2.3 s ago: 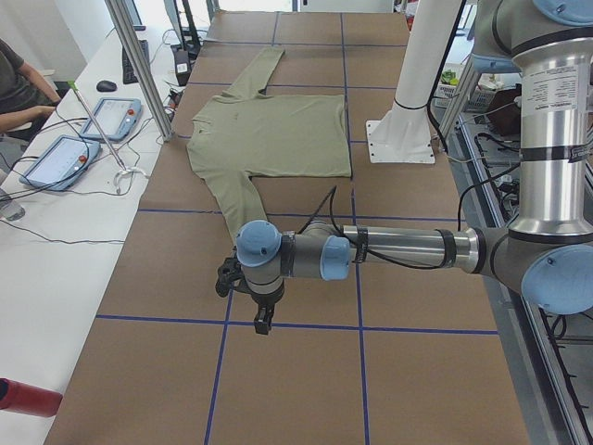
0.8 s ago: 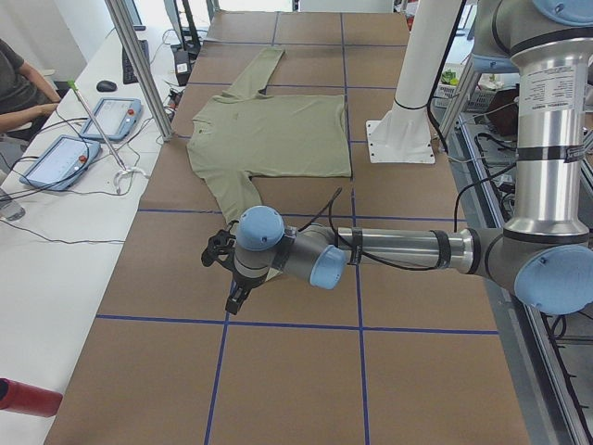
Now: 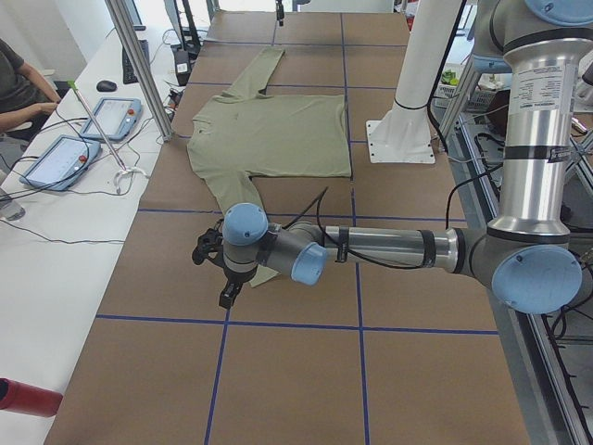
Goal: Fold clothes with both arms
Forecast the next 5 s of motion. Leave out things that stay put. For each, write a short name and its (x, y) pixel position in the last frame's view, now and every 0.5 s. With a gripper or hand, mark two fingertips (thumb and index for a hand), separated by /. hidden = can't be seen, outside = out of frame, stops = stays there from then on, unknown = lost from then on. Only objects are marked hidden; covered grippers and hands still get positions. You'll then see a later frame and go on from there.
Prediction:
robot's right gripper: (280, 28)/(278, 23) (276, 39)/(273, 32) (273, 46)/(270, 39) (273, 47)/(269, 39) (271, 47)/(268, 39) (274, 52)/(271, 44) (275, 52)/(273, 45) (276, 53)/(274, 45) (274, 52)/(273, 49) stops

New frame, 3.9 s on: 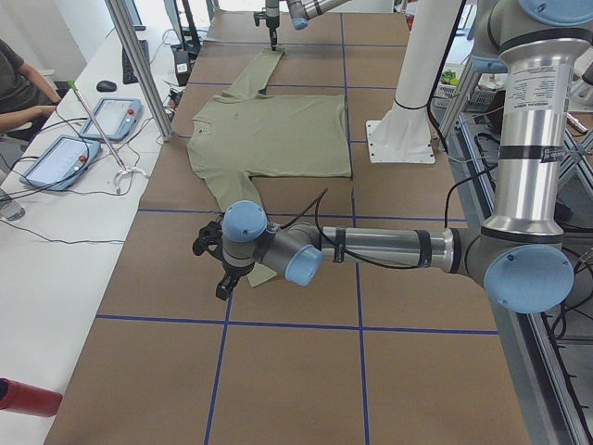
robot's right gripper: (274, 52)/(273, 49) (273, 51)/(273, 50) (270, 50)/(270, 49) (259, 50)/(259, 50) (244, 67)/(244, 67) (238, 93)/(238, 93) (244, 118)/(244, 117) (247, 134)/(247, 134) (250, 146)/(250, 146) (251, 152)/(251, 145) (252, 142)/(253, 133)

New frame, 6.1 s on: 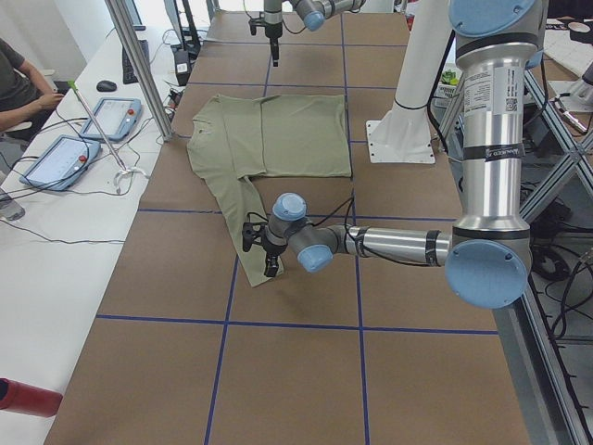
human hand on the left: (57, 94)/(64, 96) (57, 95)/(64, 97) (55, 94)/(63, 97) (44, 83)/(53, 88) outside outside outside outside (31, 57)/(39, 64) (42, 89)/(49, 94) (49, 109)/(56, 112)
human hand on the right: (49, 97)/(56, 102) (48, 98)/(55, 103) (46, 98)/(53, 103) (36, 84)/(44, 91) outside outside outside outside (25, 61)/(30, 70) (45, 87)/(50, 92) (57, 103)/(63, 106)
robot's left gripper: (265, 274)/(266, 250) (270, 283)/(268, 260) (269, 286)/(268, 263) (269, 291)/(268, 267) (269, 289)/(268, 268) (268, 286)/(267, 268) (268, 286)/(267, 269) (268, 285)/(267, 271) (268, 283)/(267, 273) (267, 275)/(267, 275) (269, 254)/(269, 254)
robot's right gripper: (275, 69)/(273, 59) (282, 54)/(279, 45) (283, 51)/(280, 42) (282, 50)/(280, 41) stops

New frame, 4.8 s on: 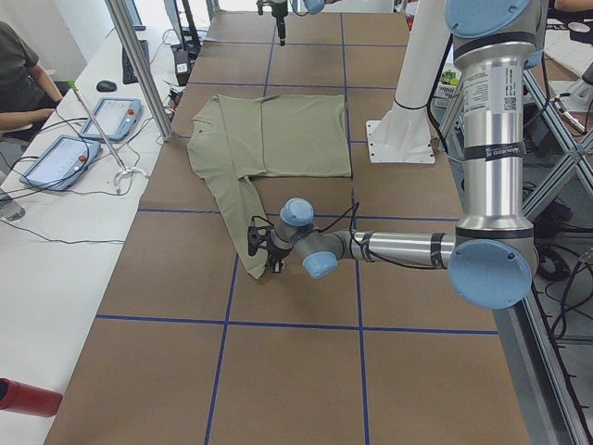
olive long-sleeved shirt: (263, 151) (263, 149) (264, 144) (265, 139) (267, 137) stops
robot's left gripper: (268, 268)/(268, 268) (266, 227)/(266, 227) (253, 162)/(253, 161) (238, 112)/(238, 111) (249, 66)/(249, 66) (257, 75)/(257, 74) (264, 77)/(264, 77) (272, 78)/(271, 78) (277, 82)/(274, 74) (276, 89)/(272, 70) (284, 108)/(281, 90)
robot's right gripper: (282, 47)/(280, 39) (288, 45)/(286, 36) (295, 38)/(294, 30) (302, 32)/(300, 23) (302, 32)/(300, 24) (301, 33)/(300, 24) (300, 33)/(299, 24) (300, 33)/(299, 25) (297, 34)/(296, 25) (295, 34)/(294, 26) (293, 44)/(293, 37)

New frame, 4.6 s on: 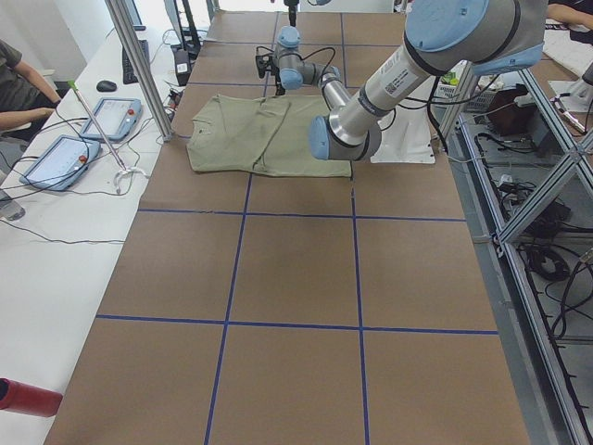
robot's left gripper: (277, 92)/(272, 74) (287, 114)/(285, 95) (298, 129)/(297, 110) (304, 133)/(303, 114) stops
robot's right gripper: (294, 35)/(293, 26) (294, 50)/(294, 43) (309, 68)/(310, 61) (329, 89)/(330, 81) (336, 102)/(337, 93) (335, 104)/(336, 94) (335, 104)/(337, 94) (336, 103)/(337, 97) stops

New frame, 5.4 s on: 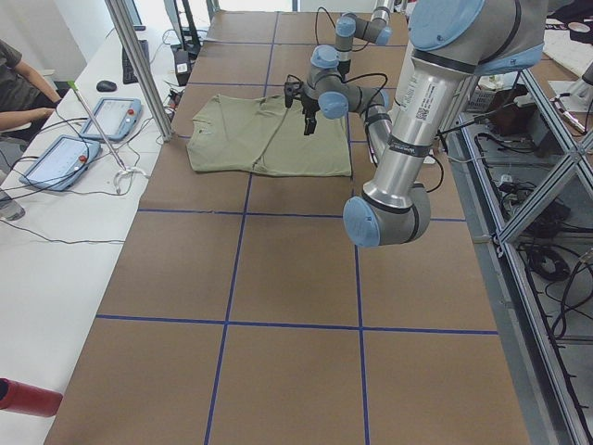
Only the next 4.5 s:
olive long-sleeved shirt: (270, 135) (270, 135) (270, 135) (270, 134) (270, 134) (270, 134) (270, 134) (269, 134) (276, 131) (288, 128)
robot's left gripper: (305, 134)/(304, 115) (328, 154)/(324, 136) (347, 171)/(341, 155) (349, 177)/(343, 163) (347, 177)/(343, 166) (347, 176)/(343, 168) (346, 176)/(344, 169) (346, 168)/(345, 168) (349, 156)/(349, 156) (367, 141)/(367, 140)
robot's right gripper: (338, 98)/(339, 98) (338, 96)/(338, 95) (336, 94)/(336, 94) (335, 93)/(335, 93) (335, 92)/(335, 92) (334, 92)/(334, 91) (334, 91)/(334, 91) (332, 89)/(332, 89) (336, 85)/(336, 85) (351, 79)/(351, 79)

